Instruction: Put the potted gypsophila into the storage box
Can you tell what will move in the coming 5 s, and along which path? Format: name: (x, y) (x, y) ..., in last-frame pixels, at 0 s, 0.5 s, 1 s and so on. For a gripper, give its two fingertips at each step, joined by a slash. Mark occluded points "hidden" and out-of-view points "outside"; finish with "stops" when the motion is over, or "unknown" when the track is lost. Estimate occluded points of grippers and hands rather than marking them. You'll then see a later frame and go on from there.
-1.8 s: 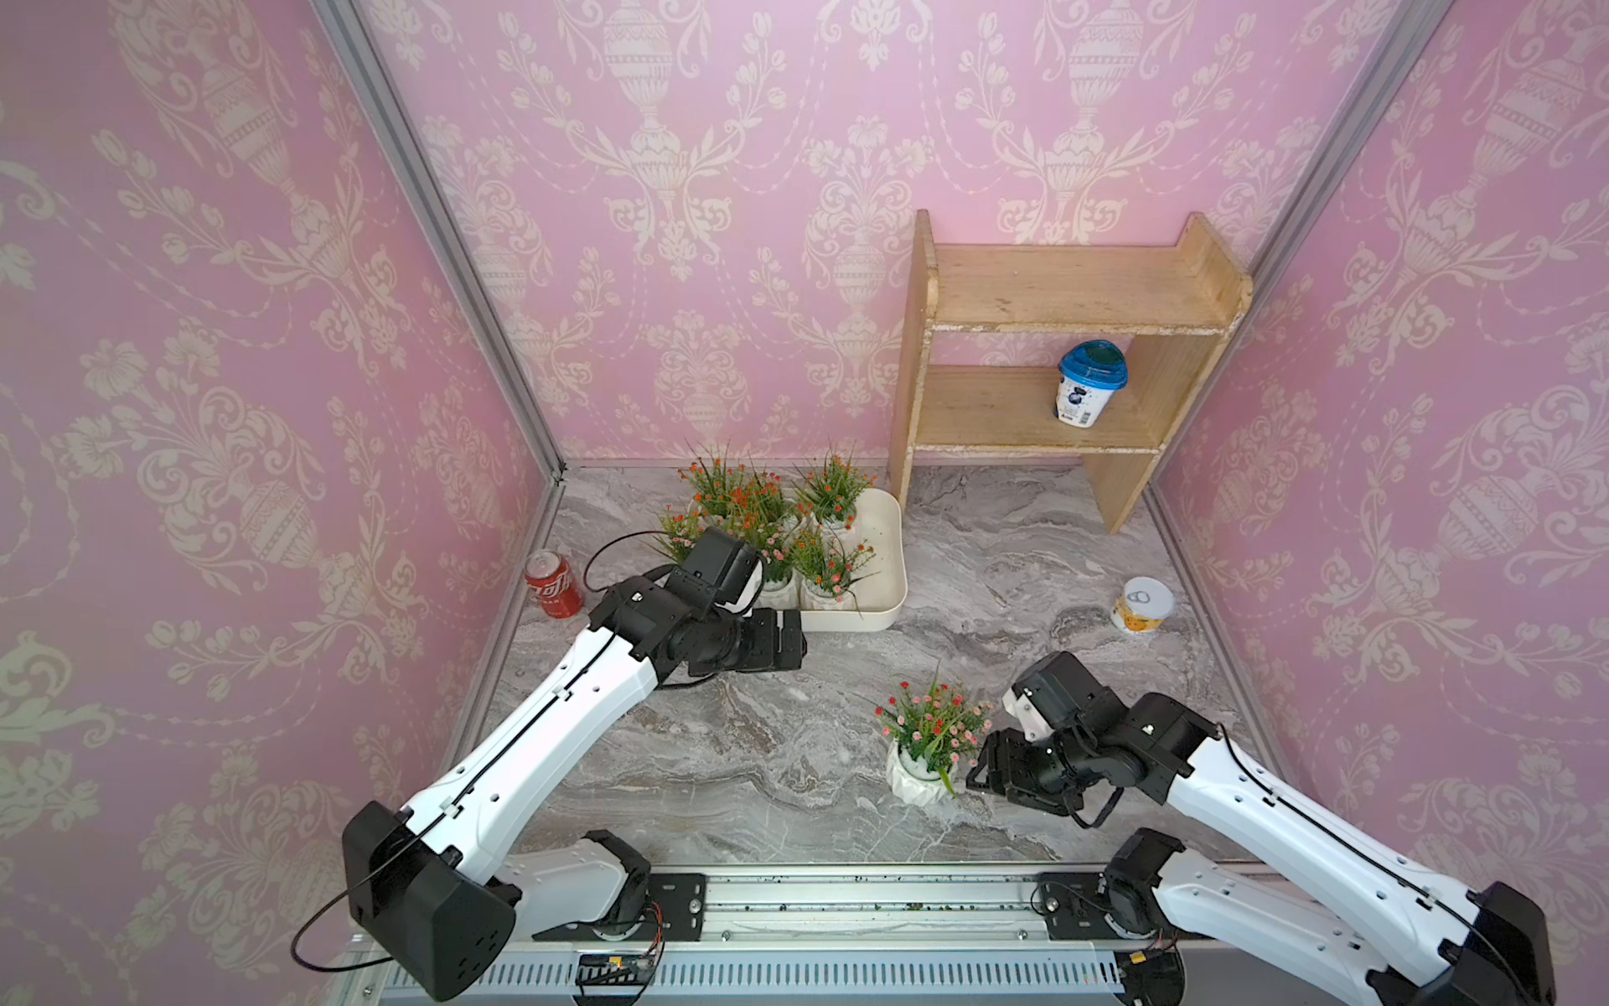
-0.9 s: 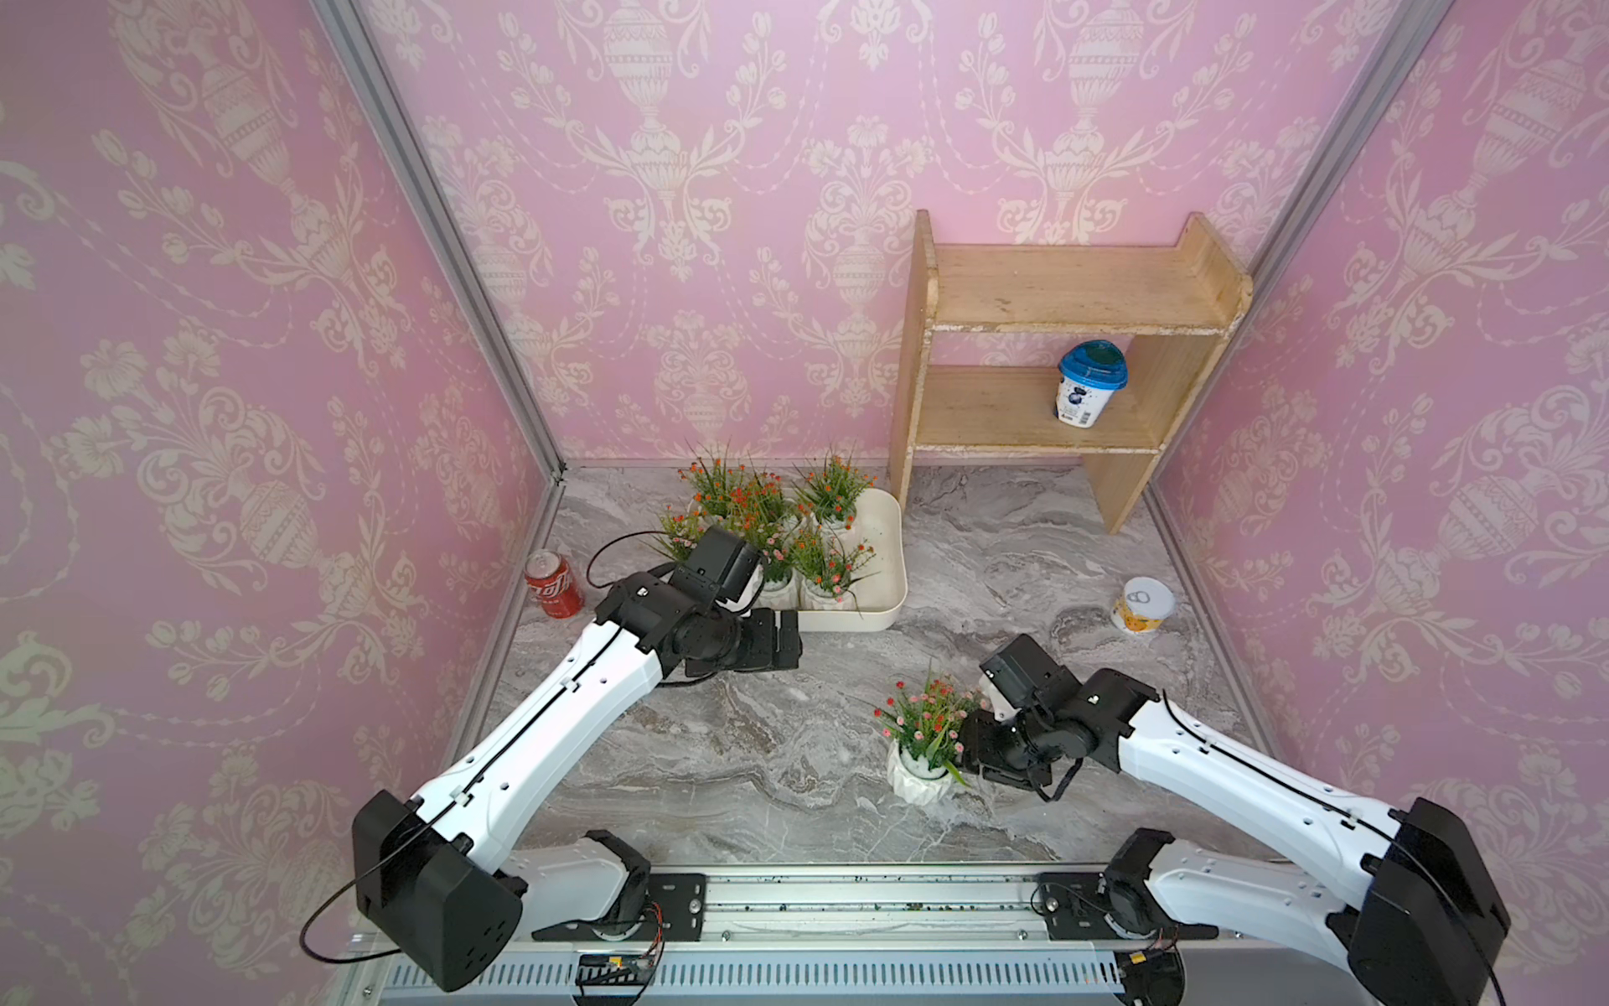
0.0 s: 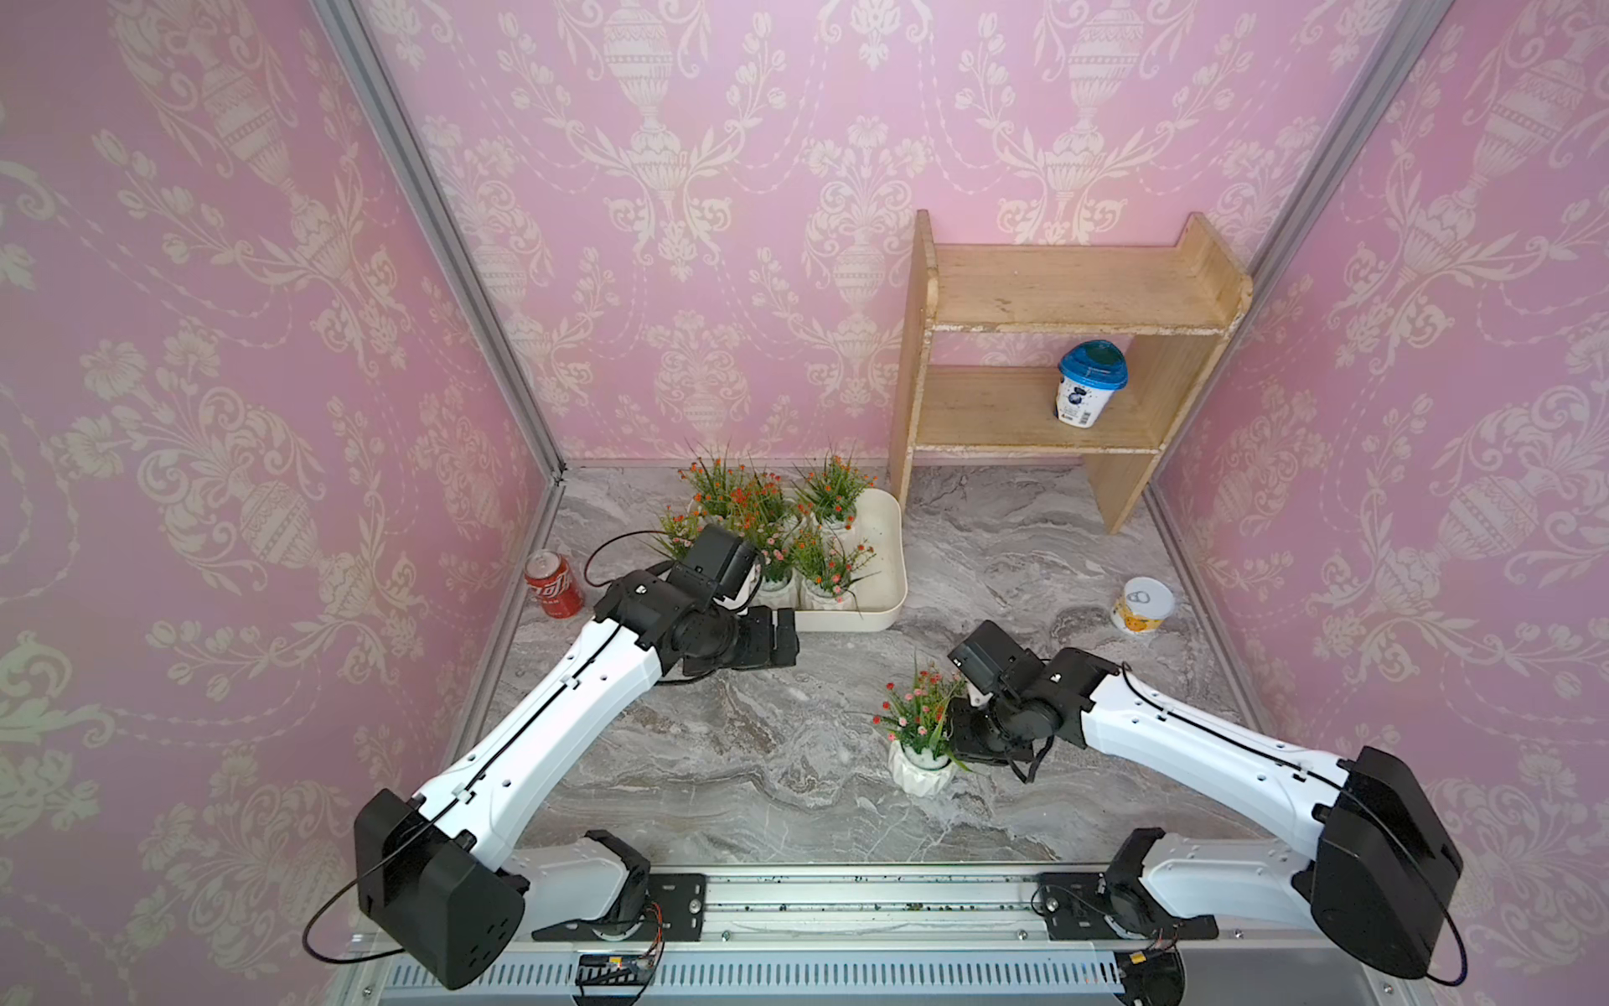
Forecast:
potted gypsophila in white pot: (920, 737) (920, 737) (919, 732) (914, 654) (910, 551) (889, 509) (876, 513) (873, 520) (875, 531) stops
left gripper: (797, 659)/(795, 619) (795, 661)/(792, 621) (791, 661)/(789, 621) (782, 659)/(780, 619) (770, 658)/(768, 618) stops
right gripper: (945, 749)/(953, 719) (943, 747)/(950, 719) (938, 740)/(943, 722) (932, 662)/(936, 644) (927, 559)/(930, 541) (905, 518)/(907, 500) (891, 522)/(893, 505) (888, 528)/(890, 510) (888, 538)/(890, 521) stops

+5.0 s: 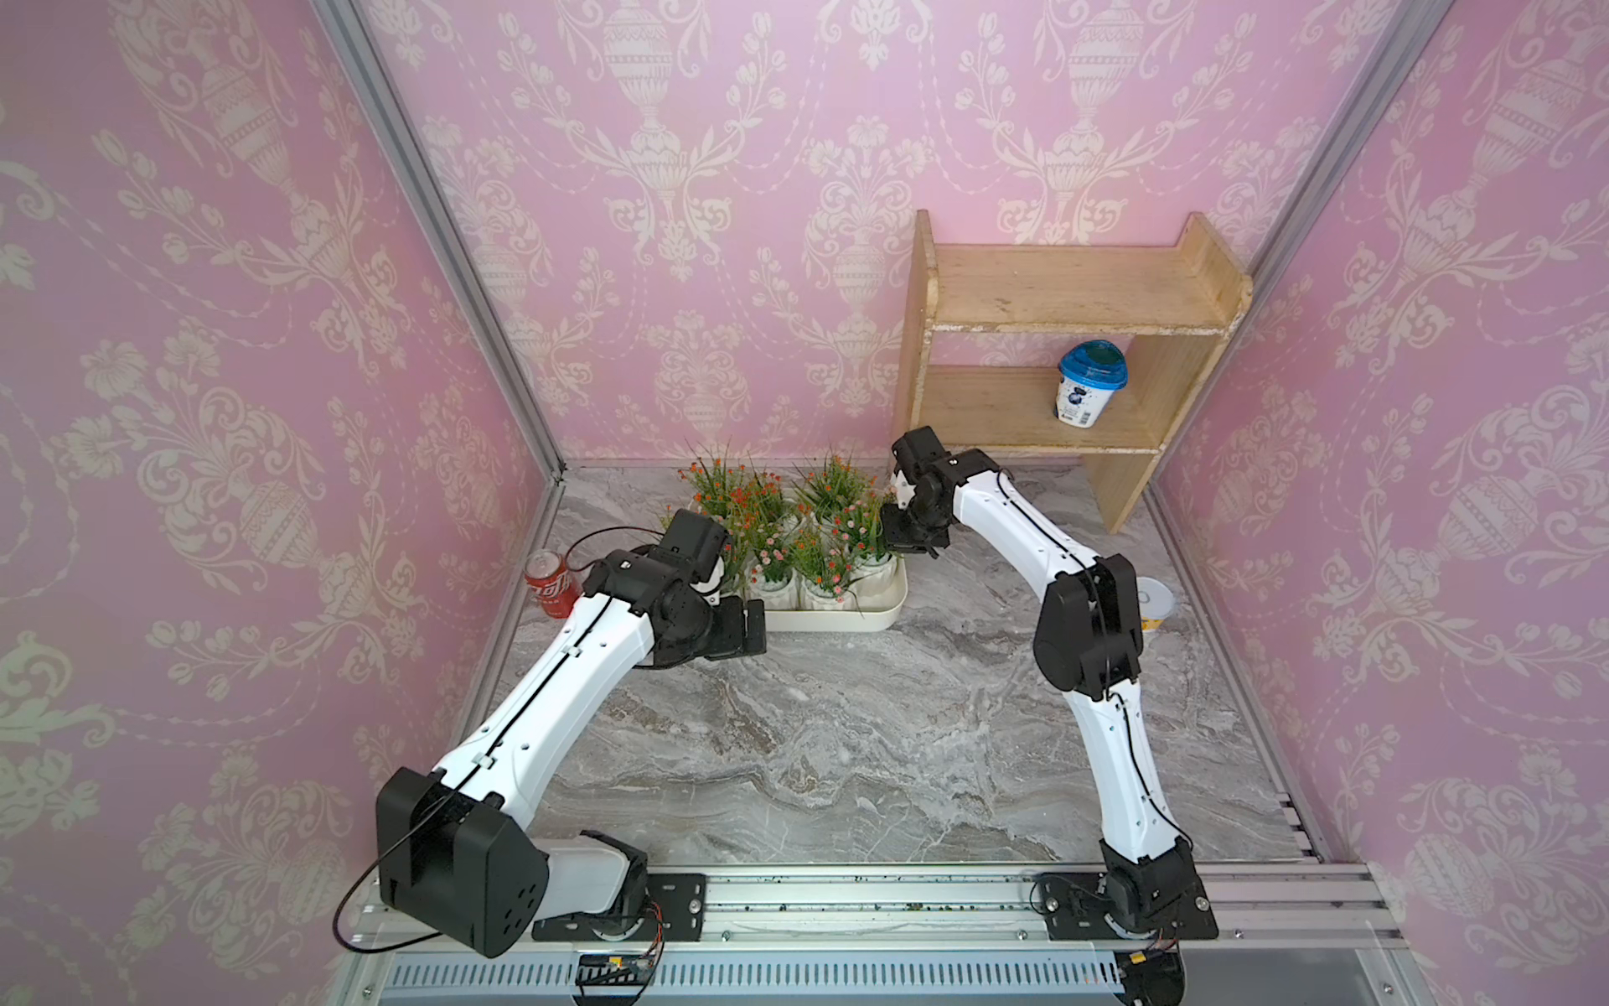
left gripper: (767, 649)/(764, 609) (767, 649)/(767, 609) (766, 646)/(763, 606) (761, 646)/(759, 606) (756, 646)/(753, 603) (719, 619)/(707, 579) (670, 582)/(645, 546) (648, 592)/(629, 550) (650, 620)/(633, 575) (661, 649)/(646, 602) (675, 657)/(663, 612)
right gripper: (882, 546)/(885, 528) (882, 546)/(885, 528) (882, 546)/(885, 522) (885, 545)/(887, 512) (896, 532)/(898, 495) (927, 540)/(930, 500) (977, 555)/(979, 513) (1030, 587)/(1037, 544) (1045, 619)/(1049, 576) (1046, 638)/(1046, 595) (1050, 634)/(1051, 591)

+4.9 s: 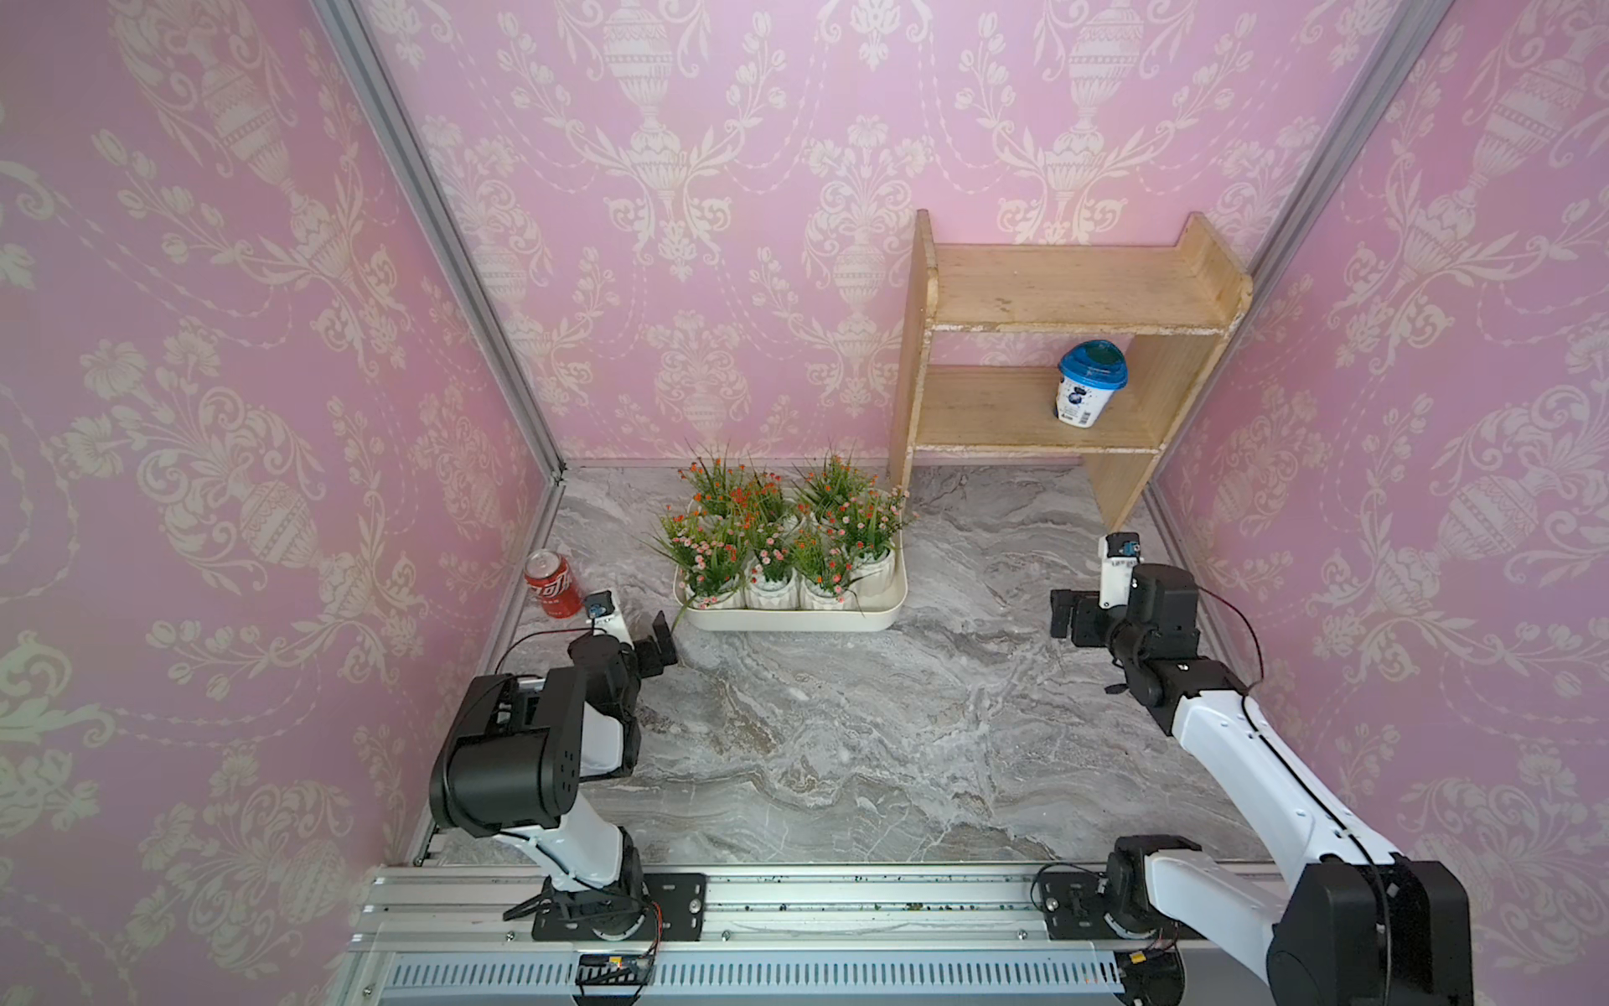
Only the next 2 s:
right gripper: (1053, 634)/(1053, 591) (1039, 635)/(1040, 593) (1028, 631)/(1031, 591) (1020, 634)/(1017, 591) (1019, 634)/(1014, 591)

